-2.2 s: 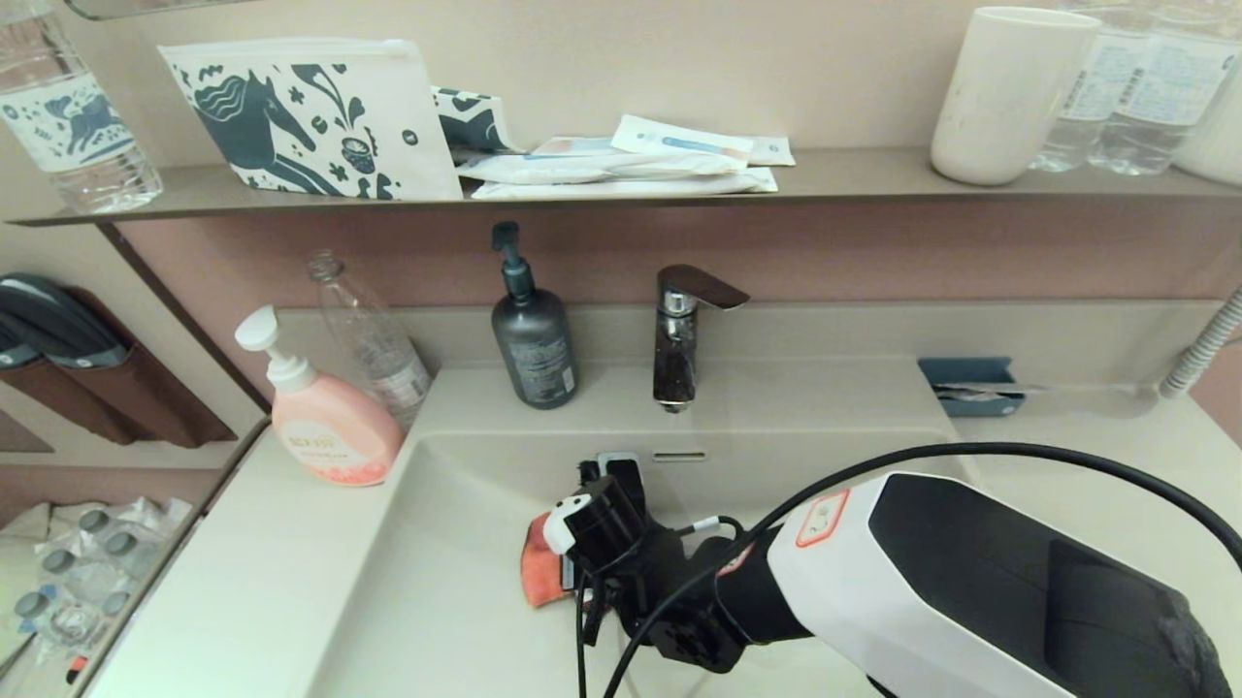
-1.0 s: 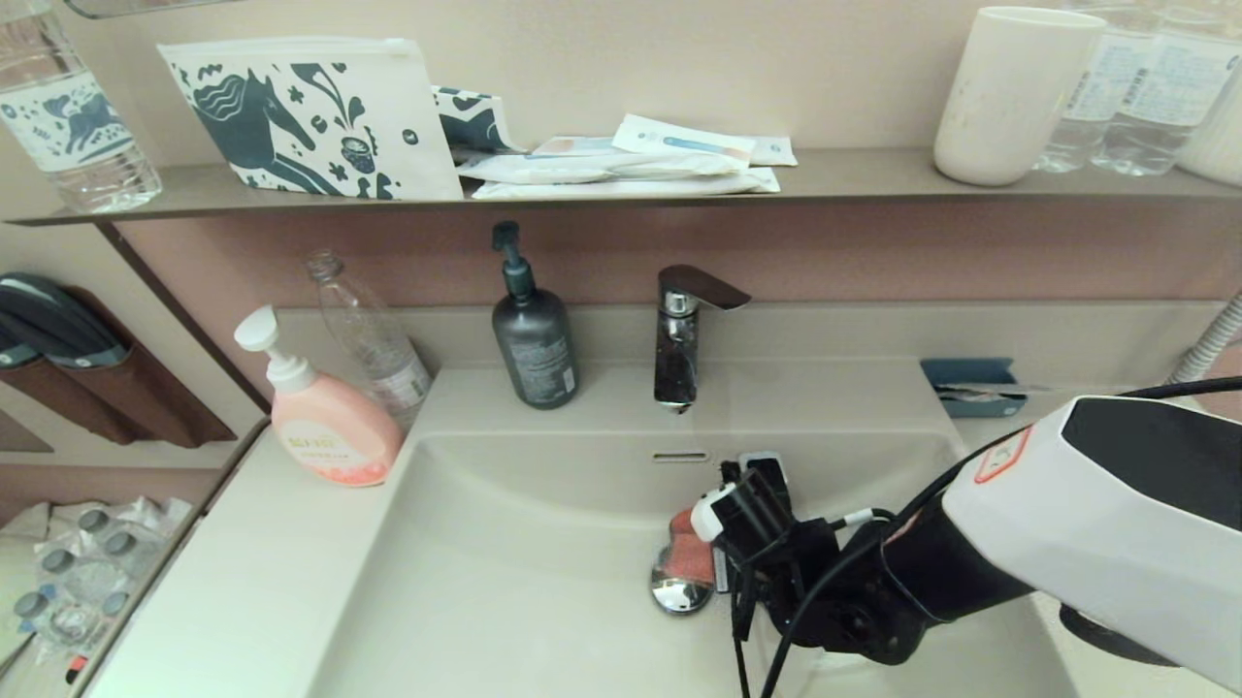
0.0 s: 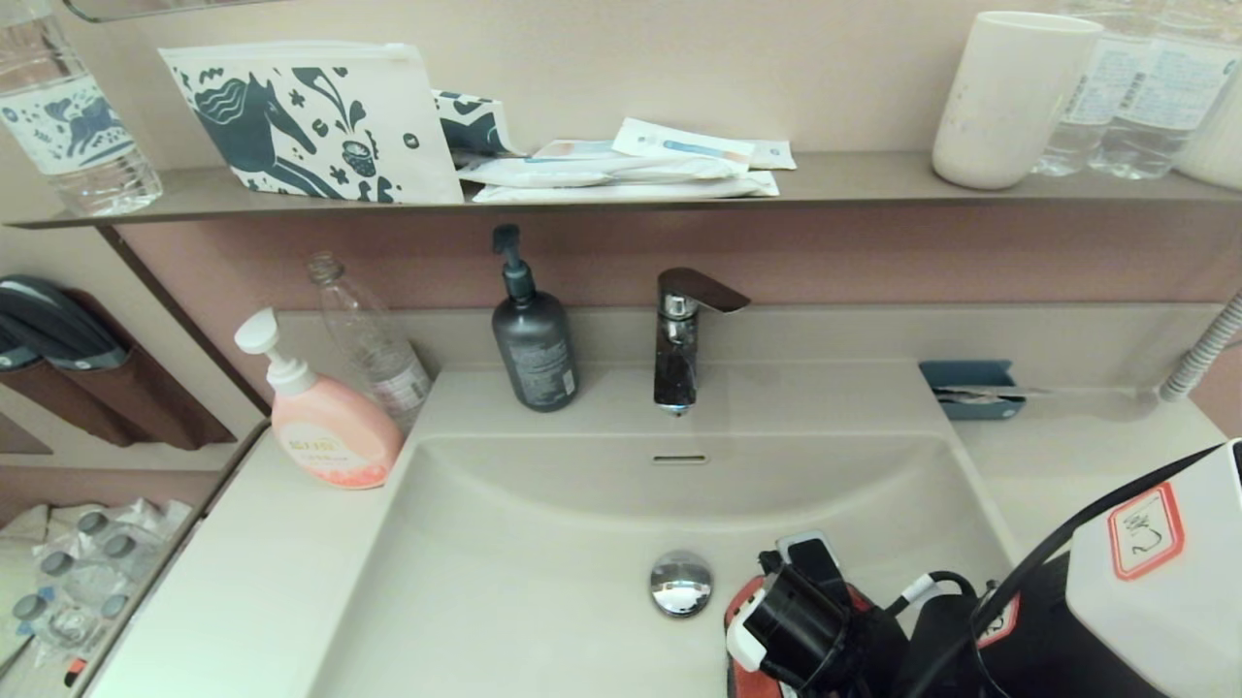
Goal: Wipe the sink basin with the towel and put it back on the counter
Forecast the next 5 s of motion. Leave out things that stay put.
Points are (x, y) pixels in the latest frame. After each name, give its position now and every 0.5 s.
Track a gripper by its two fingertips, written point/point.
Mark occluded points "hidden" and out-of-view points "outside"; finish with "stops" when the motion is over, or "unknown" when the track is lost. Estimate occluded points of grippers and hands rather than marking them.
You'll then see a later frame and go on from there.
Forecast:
orange towel: (765, 644) (692, 676) (627, 654) (583, 614) (572, 577) (581, 556) (633, 551) (714, 555) (785, 563) (850, 563) (908, 537)
robot's right gripper: (825, 686)/(831, 684) outside/(752, 696) (669, 664)/(674, 662) (617, 621)/(622, 620) (614, 576)/(619, 575) (632, 547)/(637, 546) (688, 552)/(692, 551) (768, 566)/(773, 565) (841, 575)/(846, 574) (894, 556)/(900, 555) (929, 527)/(935, 526)

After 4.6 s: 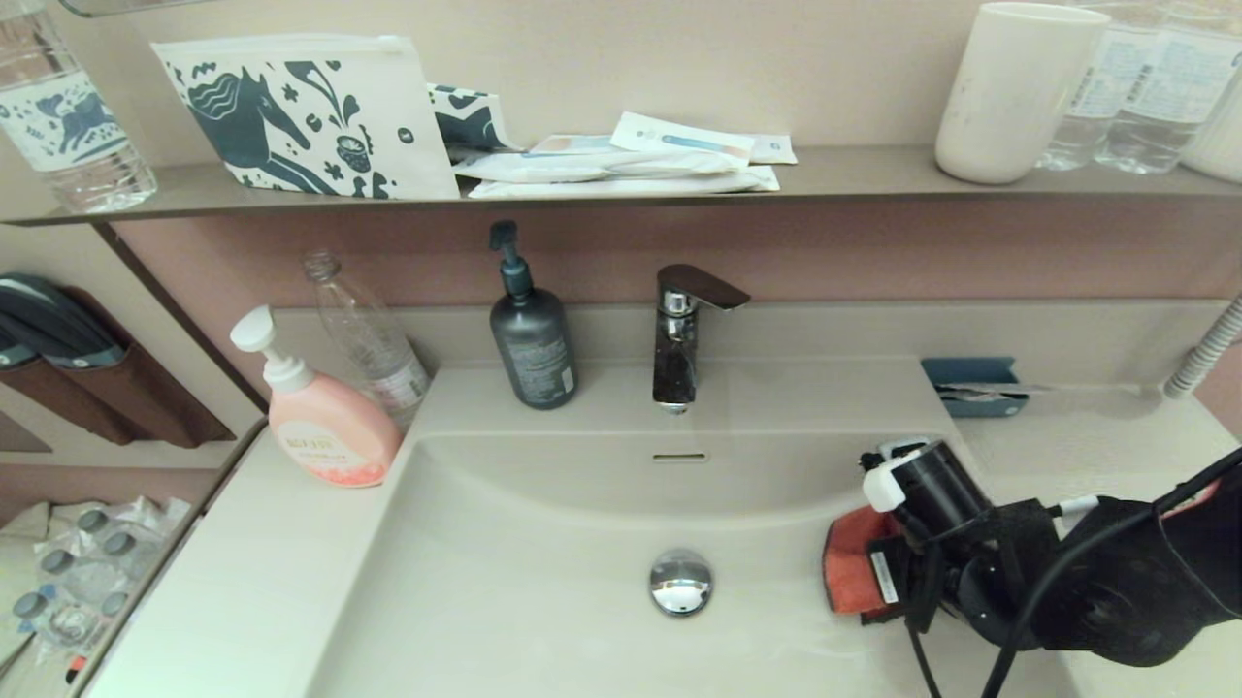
orange towel: (864, 562) (919, 531) (974, 500) (987, 432) (935, 364) (994, 431) (1118, 463) (1114, 532) (1111, 601) (1129, 656) (1160, 692)
robot's right gripper: (901, 548)/(907, 547) (935, 519)/(942, 518) (973, 465)/(981, 465) (999, 389)/(1007, 390) (942, 329)/(949, 331) (998, 387)/(1005, 388) (1117, 422)/(1125, 423) (1098, 516)/(1105, 517) (1114, 646)/(1122, 646) outside outside

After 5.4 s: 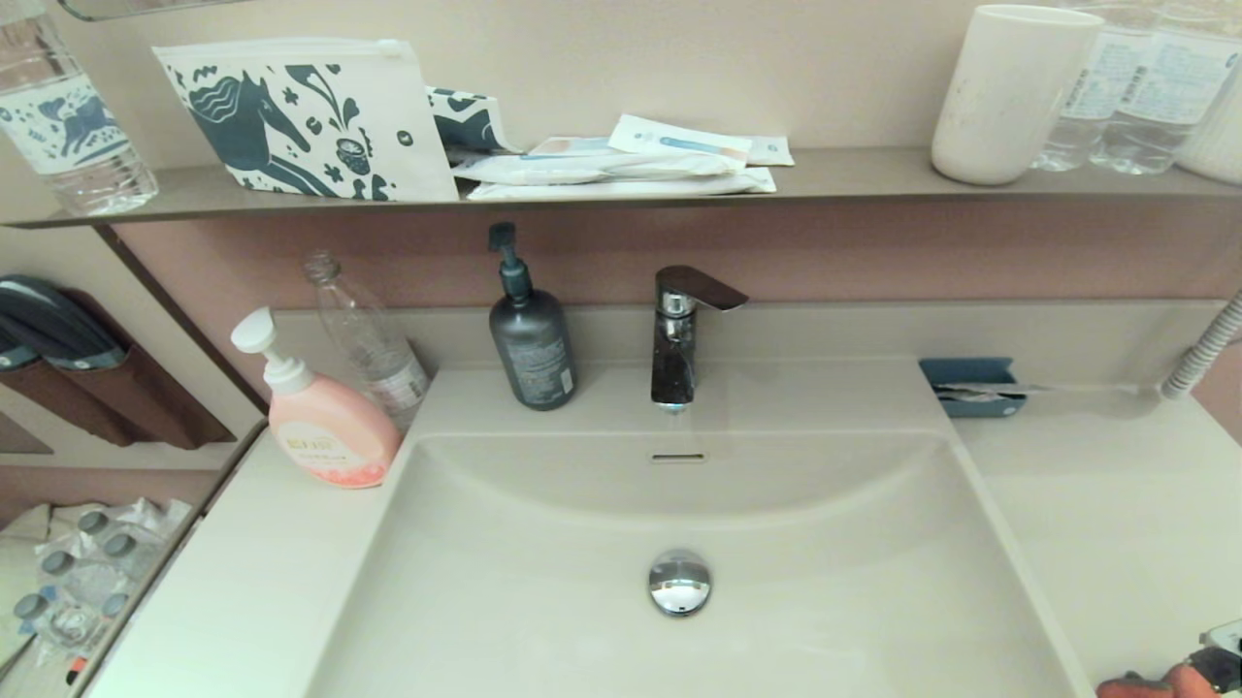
orange towel: (1168, 692) (1146, 662) (1123, 632) (1089, 588) (1050, 537) (1028, 493) (1075, 469) (1172, 492) (1164, 503) (1073, 509) (1038, 513)
robot's right gripper: outside outside (1130, 665)/(1138, 665) (1064, 587)/(1072, 587) (1026, 537)/(1033, 538) (1006, 499)/(1012, 500) (1078, 484)/(1085, 485) (1197, 508)/(1204, 510) (1164, 513)/(1171, 515) (1036, 531)/(1042, 533) (1013, 549)/(1020, 550)

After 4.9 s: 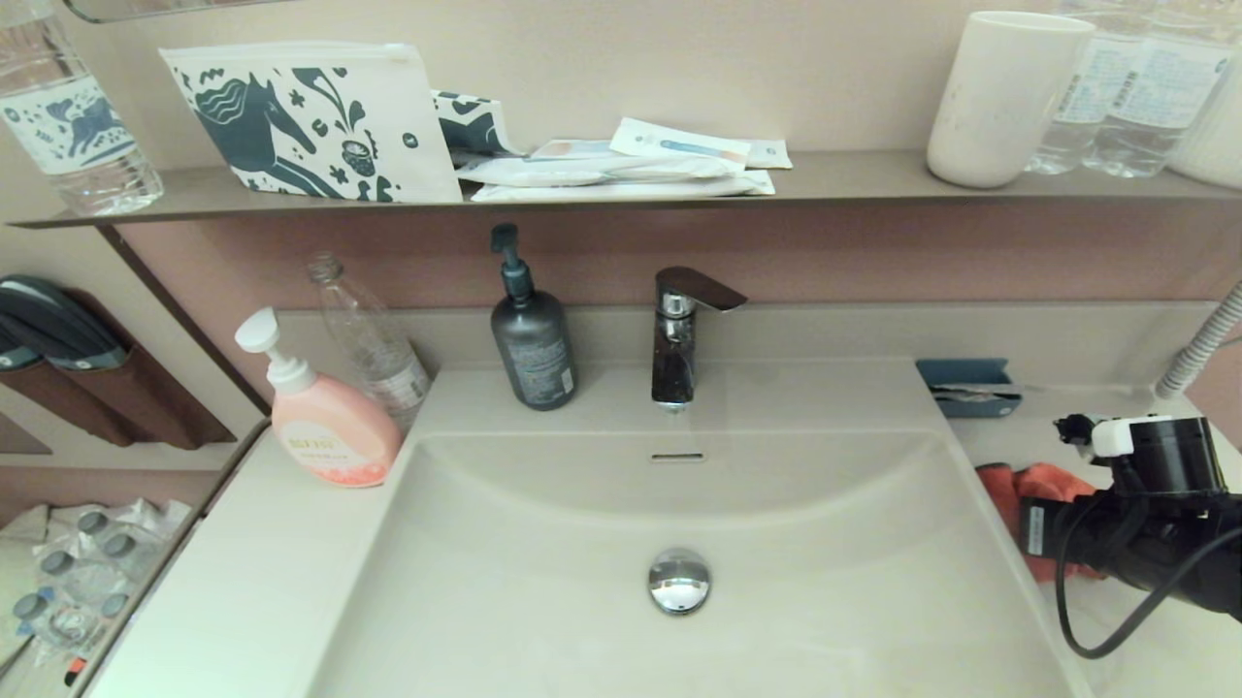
orange towel: (1038, 518) (1041, 501) (1085, 480) (1131, 463) (1155, 461) (1079, 463) (1019, 491) (1100, 598) (1179, 652) (1225, 636) hidden
robot's right gripper: (1005, 550)/(1011, 551) (1040, 521)/(1047, 522) (1067, 490)/(1073, 492) (1136, 479)/(1143, 481) (1174, 477)/(1180, 479) (1051, 486)/(1057, 488) (983, 530)/(988, 532) (1097, 632)/(1105, 633) (1230, 688)/(1240, 688) outside outside

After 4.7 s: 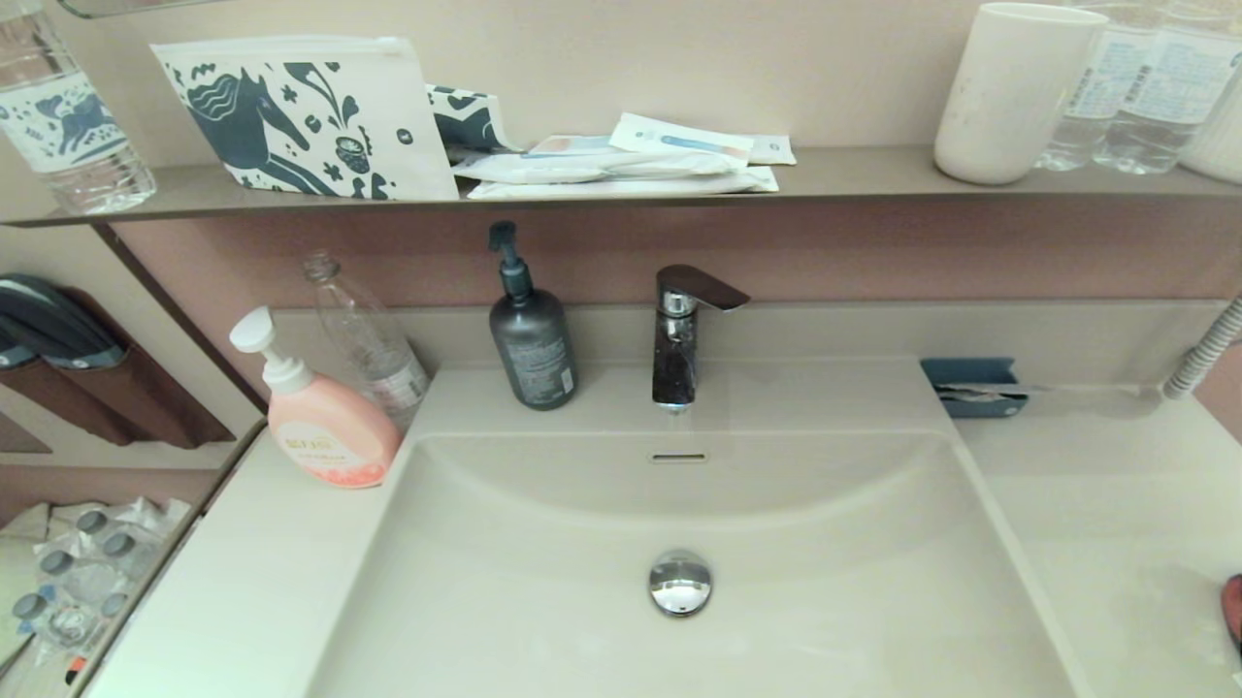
orange towel: (1236, 620) hidden hidden hidden hidden (1222, 568) (1231, 536) (1195, 531) (1136, 531) (1089, 549) (1093, 536)
robot's right gripper: outside outside outside outside (1237, 627)/outside outside outside (1212, 497)/(1220, 499) (1087, 516)/(1094, 518) (1042, 534)/(1049, 536) (1078, 492)/(1085, 494)

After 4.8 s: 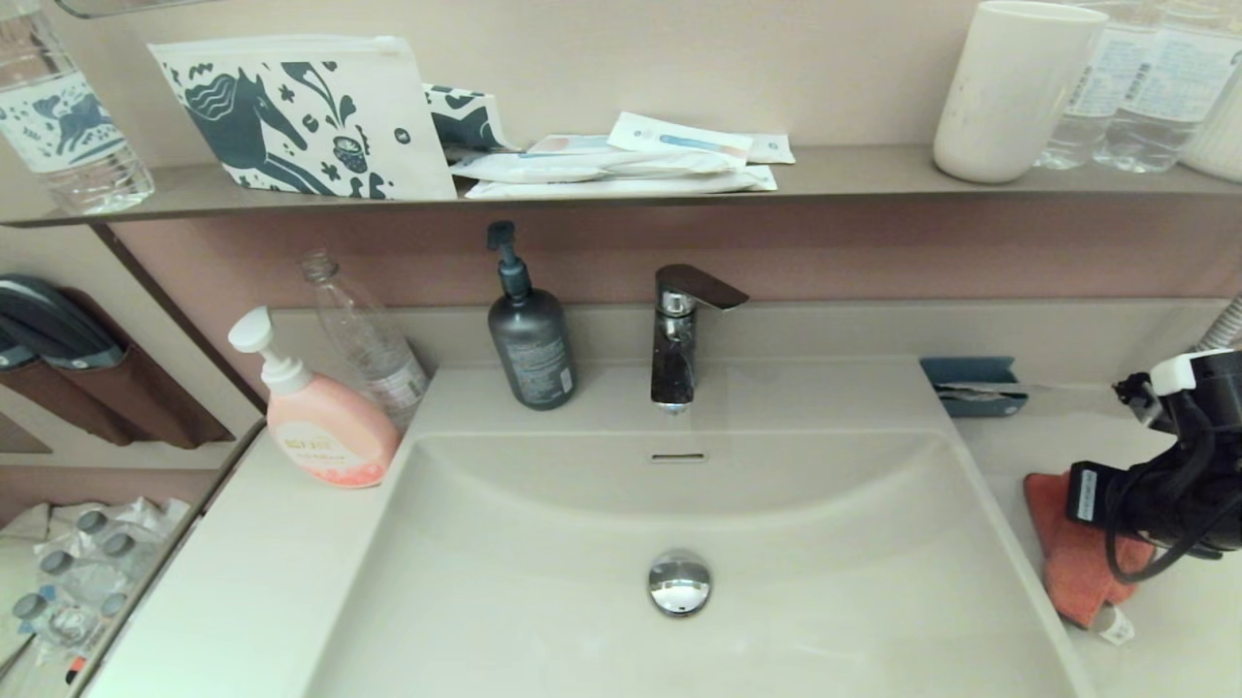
orange towel: (1085, 545) (1105, 523) (1122, 504) stops
robot's right gripper: (1058, 504)/(1065, 506) (1109, 480)/(1116, 482) (1113, 436)/(1191, 466) (1158, 450)/(1239, 481) (1153, 522)/(1155, 523) (1086, 591)/(1089, 591) outside outside outside outside outside

